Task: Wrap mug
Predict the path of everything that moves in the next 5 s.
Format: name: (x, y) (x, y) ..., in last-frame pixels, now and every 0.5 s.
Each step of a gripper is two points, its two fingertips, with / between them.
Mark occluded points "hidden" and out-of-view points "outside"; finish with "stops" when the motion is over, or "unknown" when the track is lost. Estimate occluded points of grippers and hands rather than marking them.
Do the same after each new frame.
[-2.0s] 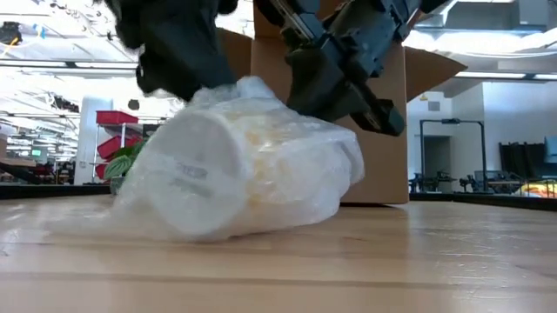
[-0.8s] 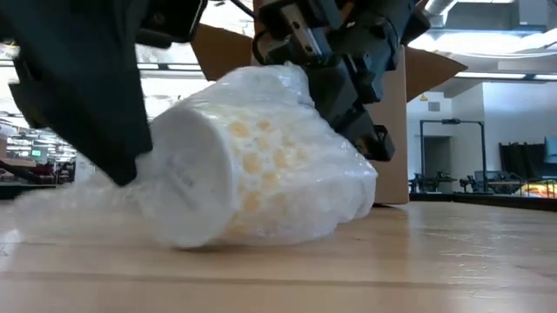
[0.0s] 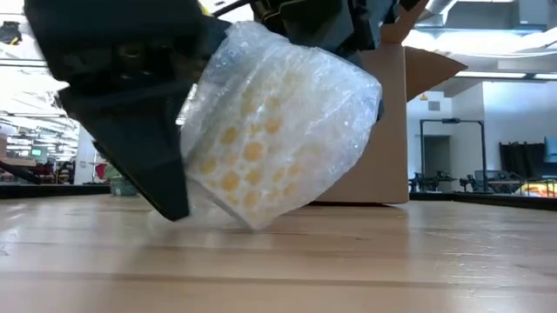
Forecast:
yellow polka dot mug: (265, 142) (233, 141) (201, 141) (182, 140) (173, 138) (165, 136) stops
clear bubble wrap sheet: (268, 129) (230, 125) (191, 121) (166, 118) (150, 115) (137, 113) (136, 112) (135, 111) (134, 111) (135, 112) (137, 114)
left gripper: (172, 221)/(187, 215) outside outside outside outside (90, 38)/(101, 33) outside outside outside outside outside
right gripper: (277, 113)/(288, 119) (240, 102)/(252, 107) (204, 91)/(216, 95) (181, 76)/(194, 79) (168, 57)/(180, 60) (162, 45)/(174, 49) (151, 31)/(163, 34) (163, 32)/(176, 35) (162, 26)/(174, 30) (158, 24)/(170, 28) (156, 32)/(168, 36)

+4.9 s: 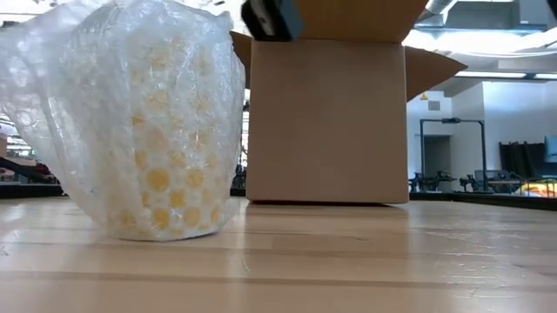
yellow polka dot mug: (165, 136) (167, 136) (172, 138) (176, 138) (177, 139) (181, 140) (187, 140) (200, 141) (203, 141) stops
clear bubble wrap sheet: (136, 113) (143, 120) (152, 122) (157, 124) (164, 130) (170, 132) (176, 133) (190, 134) (191, 133) (192, 133) (204, 135)
right gripper: (155, 24)/(167, 28) (161, 64)/(173, 68) (165, 62)/(177, 65) (164, 63)/(176, 66) (160, 91)/(172, 95) (164, 101)/(176, 105) (171, 98)/(183, 102) (181, 96)/(193, 100) (183, 56)/(192, 59) (183, 55)/(191, 58) (184, 97)/(196, 101)

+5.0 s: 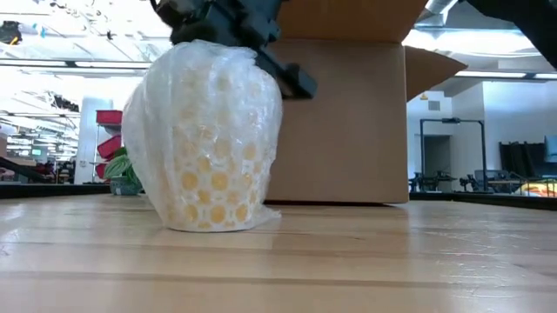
yellow polka dot mug: (207, 142) (205, 141) (217, 144) (218, 144) (217, 144) (217, 144) (220, 142) (216, 135) (207, 129) hidden hidden
clear bubble wrap sheet: (204, 135) (193, 132) (213, 138) (211, 137) (206, 135) (209, 135) (223, 138) (227, 134) (225, 130) hidden hidden
right gripper: (184, 97)/(196, 101) (211, 57)/(221, 60) (198, 102)/(209, 106) (199, 68)/(207, 71) (191, 31)/(202, 40) (170, 39)/(192, 59) (193, 98)/(212, 104) (191, 81)/(208, 87) (187, 65)/(205, 71) outside outside

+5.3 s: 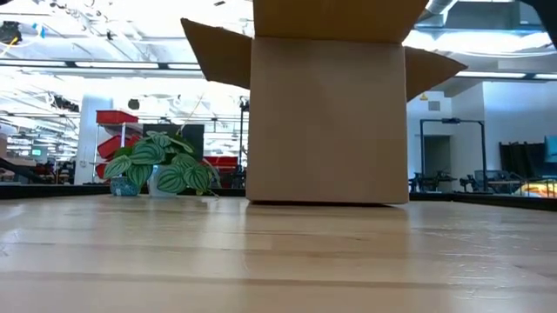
left gripper: outside outside outside outside outside outside (128, 43)/(134, 41) (135, 71)/(142, 69) (174, 43)/(180, 41) (214, 11)/(219, 9) (179, 28)/(183, 26)
right gripper: outside outside (335, 91)/(346, 96) outside outside outside (458, 26)/(464, 25) (490, 80)/(498, 80) (449, 73)/(455, 75) (401, 30)/(406, 33) (372, 42)/(377, 45)

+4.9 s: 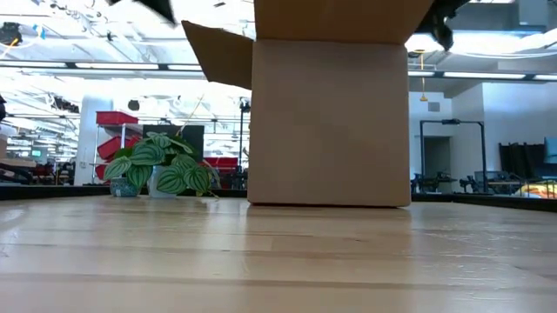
brown cardboard box: (329, 110) (325, 110) (321, 110) (320, 110) (320, 110) (314, 109) (318, 109) (321, 109) (334, 109) (339, 110) (339, 110)
left gripper: (171, 24)/(176, 23) (207, 42)/(211, 39) (251, 49)/(255, 46) (262, 50)/(266, 47) (270, 43)/(274, 41) (263, 16)/(267, 13) outside outside outside outside (266, 34)/(271, 31)
right gripper: (374, 40)/(379, 43) (364, 51)/(369, 54) (359, 52)/(364, 55) (351, 35)/(357, 37) (348, 42)/(354, 45) (335, 54)/(340, 57) (346, 42)/(351, 44) (343, 37)/(348, 39) (346, 41)/(351, 43) stops

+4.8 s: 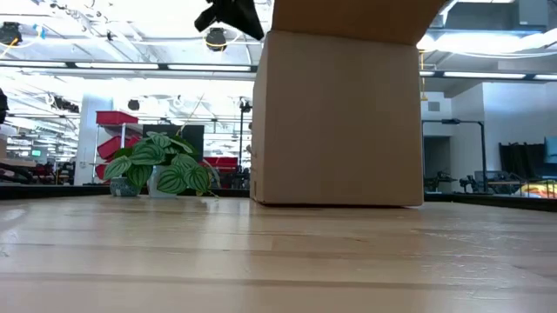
brown cardboard box: (339, 110) (339, 110) (339, 110) (339, 115) (339, 120) (339, 122) (339, 122) (338, 121) (336, 121) (335, 120) (321, 119)
left gripper: (259, 40)/(264, 37) (277, 26)/(283, 23) (295, 12)/(302, 10) (288, 20)/(294, 19) (270, 43)/(274, 41) (265, 53)/(269, 50) (265, 52)/(269, 49) (271, 48)/(276, 45) (283, 43)/(288, 40) (294, 38)/(299, 36) (276, 55)/(282, 52)
right gripper: (346, 42)/(352, 44) (343, 45)/(348, 48) (339, 49)/(344, 52) (332, 53)/(338, 55) (322, 48)/(327, 50) (359, 78)/(365, 81) (372, 101)/(378, 103) (360, 99)/(366, 102) (357, 97)/(363, 99) (354, 94)/(360, 96) (366, 86)/(373, 89)

